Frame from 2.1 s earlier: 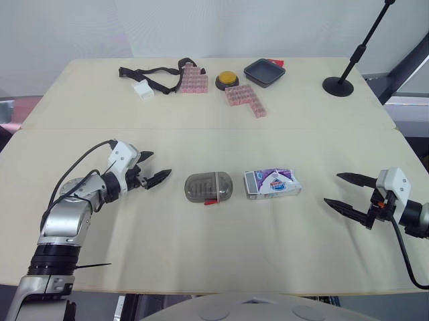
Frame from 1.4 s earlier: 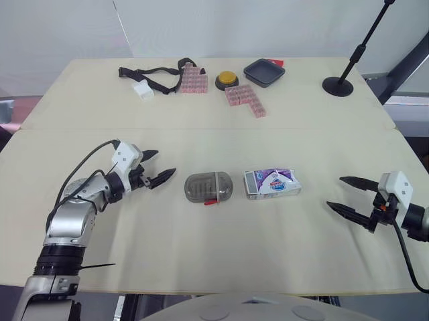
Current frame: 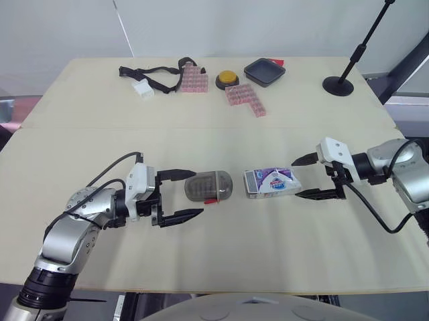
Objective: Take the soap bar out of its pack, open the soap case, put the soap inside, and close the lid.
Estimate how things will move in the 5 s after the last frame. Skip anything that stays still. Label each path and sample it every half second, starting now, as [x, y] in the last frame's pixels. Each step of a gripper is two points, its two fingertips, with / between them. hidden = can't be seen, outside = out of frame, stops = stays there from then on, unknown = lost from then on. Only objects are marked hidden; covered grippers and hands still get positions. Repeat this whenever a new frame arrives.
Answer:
purple and white soap pack: [272, 183] [272, 183] [267, 179] [273, 181] [295, 181] [316, 181] [361, 167] [367, 141] [373, 154] [373, 155] [370, 156]
pink soap bar: hidden hidden [261, 182] [263, 183] [276, 183] [289, 183] [291, 183] stops
left gripper: [197, 173]/[204, 209] [200, 172]/[208, 208] [201, 174]/[210, 210] [200, 173]/[210, 209] [200, 174]/[208, 210] [199, 175]/[207, 211] [199, 176]/[206, 212] [198, 171]/[206, 205] [199, 166]/[208, 200] stops
right gripper: [291, 165]/[294, 195] [281, 166]/[287, 195] [284, 169]/[284, 187] [291, 171]/[291, 189] [313, 171]/[313, 189] [336, 171]/[334, 190] [386, 158]/[379, 178] [384, 146]/[369, 155] [380, 157]/[367, 165] [376, 157]/[362, 166] [353, 148]/[335, 169]

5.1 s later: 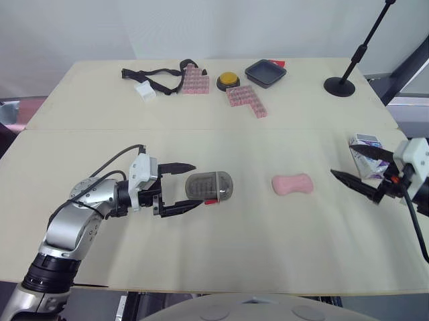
purple and white soap pack: [369, 156] [367, 155] [369, 156] [369, 156] [369, 156] [371, 157] [380, 161] stops
pink soap bar: [292, 184] [291, 183] [292, 183] [292, 183] [292, 183] [294, 184] [299, 186] stops
translucent gray soap case body: [202, 187] [201, 186] [203, 186] [203, 186] [204, 185] [209, 180] [227, 165] [232, 167] [233, 170] stops
translucent gray soap case lid: [225, 186] [224, 185] [226, 185] [226, 185] [227, 185] [232, 179] [253, 164] [259, 167] [260, 169] stops
gray slotted soap tray: [208, 188] [207, 188] [208, 187] [208, 187] [209, 187] [215, 182] [234, 167] [239, 168] stops
left gripper: [196, 168]/[204, 201] [195, 166]/[199, 199] [198, 169]/[198, 201] [202, 172]/[202, 202] [204, 171]/[205, 199] [209, 166]/[210, 194] [226, 148]/[228, 181] [231, 150]/[233, 183] [232, 152]/[234, 187] stops
right gripper: [349, 146]/[330, 170] [334, 185]/[334, 221] [328, 192]/[329, 229] [328, 192]/[328, 228] [329, 194]/[329, 229] [320, 188]/[319, 219] [277, 163]/[274, 172] [256, 168]/[260, 171] [251, 168]/[255, 171] [252, 168]/[257, 172] [256, 169]/[261, 172]

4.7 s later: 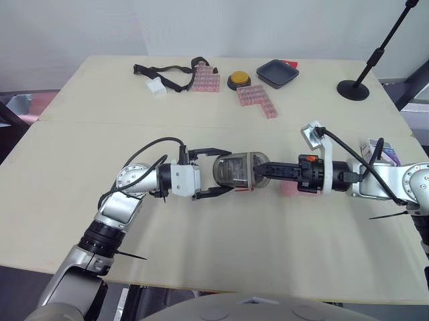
purple and white soap pack: [382, 162] [382, 162] [382, 162] [382, 162] [382, 162] [382, 162] [377, 159] [370, 155] stops
pink soap bar: [301, 187] [301, 187] [301, 187] [301, 187] [301, 187] [301, 187] [298, 185] [293, 183] stops
translucent gray soap case body: [233, 171] [233, 171] [232, 172] [231, 172] [231, 171] [230, 172] [226, 176] [223, 181] [226, 177] [225, 182] [200, 178]
translucent gray soap case lid: [261, 170] [265, 171] [326, 166] [350, 165] [346, 167] [342, 168] [334, 166] [328, 162] stops
gray slotted soap tray: [239, 171] [239, 172] [238, 172] [237, 172] [237, 171] [236, 172] [232, 177] [228, 181] [232, 178] [237, 184] [237, 183]
left gripper: [233, 153]/[235, 187] [232, 154]/[235, 189] [230, 155]/[233, 189] [230, 155]/[232, 189] [229, 154]/[232, 188] [228, 155]/[231, 188] [225, 160]/[227, 192] [222, 166]/[221, 195] [225, 164]/[223, 190] [226, 169]/[223, 195] [200, 165]/[196, 189]
right gripper: [253, 169]/[257, 172] [259, 169]/[263, 172] [317, 164]/[320, 167] [340, 163]/[343, 166] [335, 164]/[339, 168] [332, 145]/[325, 154] [316, 142]/[305, 166] [295, 169]/[292, 203] [325, 181]/[318, 212] [338, 184]/[328, 214] [340, 180]/[331, 211]

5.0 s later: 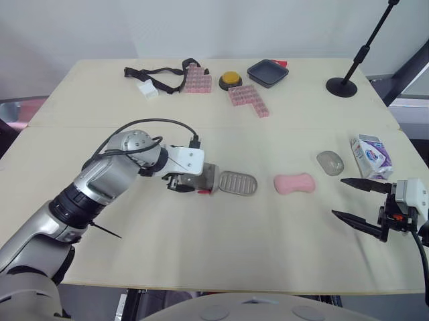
pink soap bar: [294, 183] [294, 183] [294, 183] [294, 183] [294, 183] [294, 183] [289, 178] [254, 171] [240, 175] [238, 180] [237, 180]
left gripper: [200, 165]/[196, 189] [199, 165]/[194, 193] [200, 153]/[203, 187] [206, 163]/[210, 200] [201, 169]/[204, 206] [192, 169]/[197, 203] [190, 168]/[195, 202] [179, 164]/[187, 196] [178, 161]/[186, 192] [178, 161]/[188, 192] [182, 160]/[187, 192]
right gripper: [340, 180]/[331, 211] [338, 177]/[330, 209] [328, 174]/[324, 206] [307, 168]/[307, 200] [292, 169]/[293, 198] [288, 173]/[289, 197] [283, 169]/[283, 189] [250, 162]/[248, 181] [237, 167]/[234, 185] [235, 171]/[230, 190] [251, 176]/[246, 199]

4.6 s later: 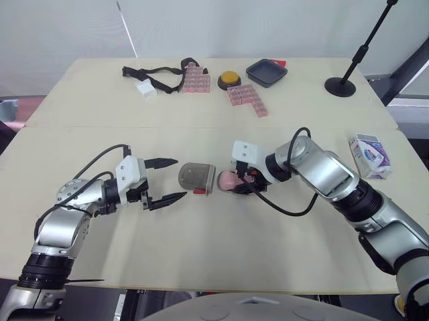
left gripper: [178, 161]/[188, 193] [183, 160]/[187, 191] [188, 159]/[187, 190] [193, 159]/[189, 190] [198, 162]/[193, 192] [202, 164]/[197, 192] [201, 164]/[196, 191] [198, 168]/[194, 196] [199, 168]/[194, 196] [199, 168]/[195, 195] [201, 167]/[198, 195]
right gripper: [235, 171]/[229, 191] [255, 177]/[250, 201] [276, 182]/[270, 211] [290, 185]/[283, 216] [293, 185]/[286, 216] [295, 188]/[288, 218] [286, 188]/[282, 220] [251, 161]/[249, 192] [249, 165]/[246, 192] [247, 168]/[243, 192] [247, 171]/[243, 192]

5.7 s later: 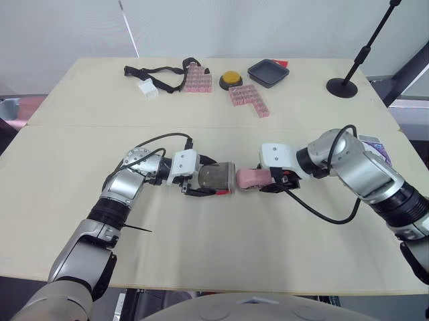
purple and white soap pack: [373, 158] [373, 158] [373, 158] [373, 158] [373, 158] [373, 158] [373, 158] [373, 158] [373, 158] [377, 160] [381, 162]
pink soap bar: [256, 178] [249, 174] [243, 172] [240, 171] [238, 172] [235, 173] [232, 173] [230, 173] [230, 172] [235, 175] [240, 177]
translucent gray soap case body: [217, 177] [220, 176] [225, 174] [228, 173] [229, 173] [229, 174] [228, 174] [227, 174] [227, 173] [231, 175] [236, 178]
translucent gray soap case lid: [331, 164] [331, 164] hidden hidden hidden hidden [331, 164] hidden hidden hidden [340, 168]
gray slotted soap tray: [256, 180] [249, 176] [243, 174] [240, 173] [238, 174] [235, 175] [232, 175] [231, 175] [231, 173] [236, 176] [242, 178]
left gripper: [217, 163]/[217, 193] [221, 163]/[221, 192] [225, 161]/[226, 190] [227, 159]/[229, 188] [228, 159]/[230, 188] [229, 160]/[230, 189] [228, 160]/[229, 189] [226, 159]/[227, 189] [226, 159]/[228, 188] [231, 160]/[233, 191] [237, 162]/[238, 194]
right gripper: [260, 168]/[259, 190] [256, 164]/[255, 186] [251, 162]/[251, 184] [248, 161]/[249, 182] [247, 159]/[248, 185] [254, 155]/[255, 185] [261, 158]/[260, 179] [252, 172]/[251, 176] [250, 171]/[249, 175] [253, 179]/[255, 181] [256, 187]/[260, 188]

